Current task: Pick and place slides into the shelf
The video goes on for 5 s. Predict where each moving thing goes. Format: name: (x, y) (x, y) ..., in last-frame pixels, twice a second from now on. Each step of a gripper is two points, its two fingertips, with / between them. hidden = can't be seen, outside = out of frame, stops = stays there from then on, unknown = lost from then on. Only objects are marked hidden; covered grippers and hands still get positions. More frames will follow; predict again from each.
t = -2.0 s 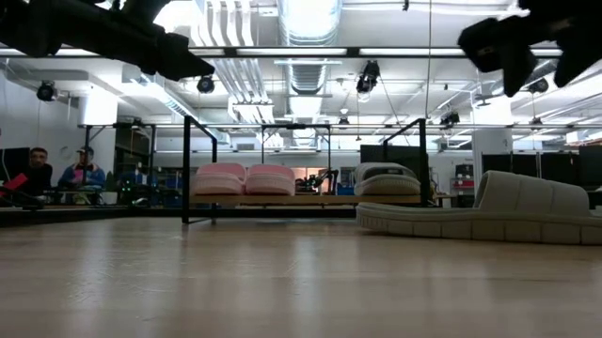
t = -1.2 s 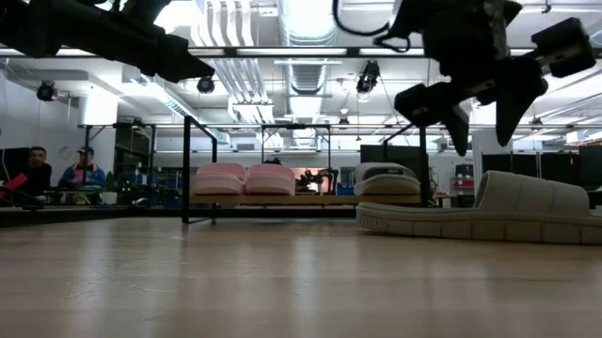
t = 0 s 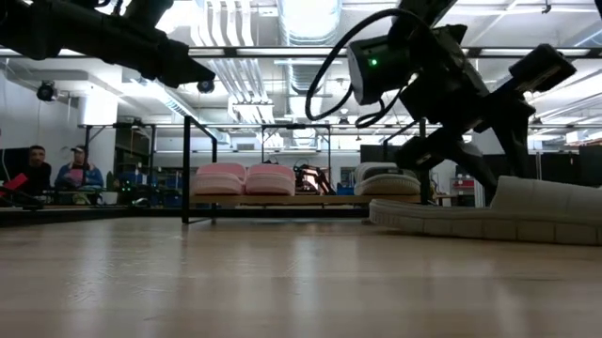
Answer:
grey slide sandal: (503, 215) (506, 212) (510, 211) (460, 168) (347, 109) (319, 101) (323, 128) (325, 146) (329, 161) (327, 171) (325, 179)
robot's right gripper: (529, 182)/(505, 193) (552, 165)/(514, 187) (550, 181)/(536, 190) (487, 141)/(486, 141) (341, 80)/(341, 80) (316, 77)/(316, 77) (317, 104)/(317, 104) (320, 120)/(320, 120) (321, 141)/(321, 141) (320, 146)/(320, 147) (324, 151)/(322, 158)

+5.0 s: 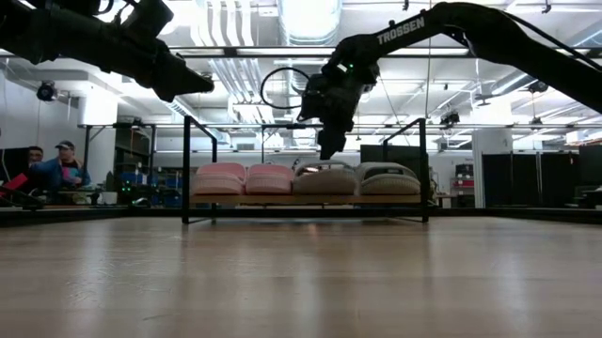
robot's right gripper: (324, 151)/(322, 158) (317, 135)/(317, 142) (318, 71)/(312, 77) (319, 118)/(317, 115) (332, 150)/(328, 141) (332, 169)/(326, 157) (332, 174)/(328, 162) (334, 155)/(334, 154) (333, 148)/(333, 148) (333, 158)/(333, 153) (338, 170)/(338, 155)

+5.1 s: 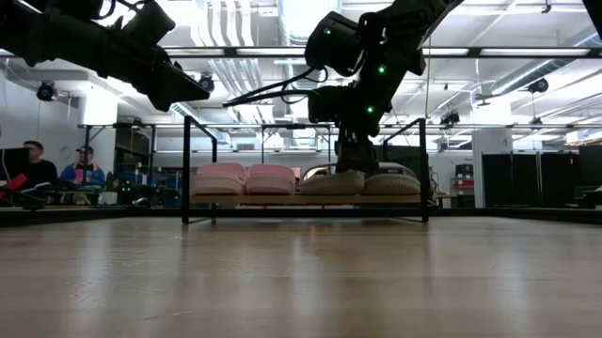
robot's left gripper: (201, 87)/(208, 93) (201, 87)/(208, 93) (201, 86)/(208, 93) (221, 50)/(222, 44) (202, 27)/(201, 26) (172, 31)/(172, 31) (147, 38)/(147, 38) (141, 74)/(141, 74) (142, 84)/(142, 84) stops
robot's right gripper: (338, 170)/(338, 154) (336, 167)/(337, 149) (327, 143)/(329, 129) (306, 43)/(309, 49) (338, 58)/(339, 62) (339, 77)/(340, 78) (334, 94)/(337, 93) (338, 77)/(341, 81) (355, 80)/(355, 81) (416, 87)/(416, 87) (454, 74)/(454, 74)

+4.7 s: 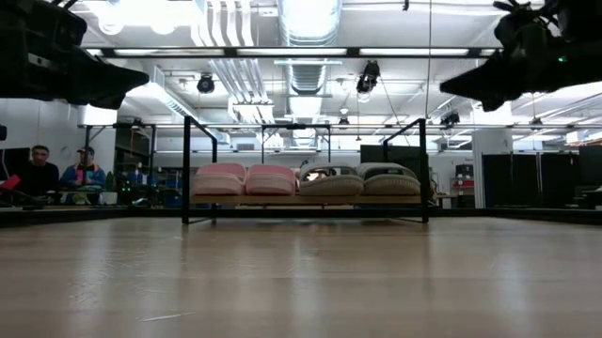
robot's left gripper: (144, 85)/(144, 85) (145, 87)/(145, 87) (141, 95)/(141, 95) (141, 98)/(141, 98) (142, 93)/(142, 93) (143, 90)/(143, 90) stops
robot's right gripper: (437, 85)/(437, 85) (464, 85)/(464, 85) (471, 87)/(471, 87) (470, 92)/(470, 92) stops

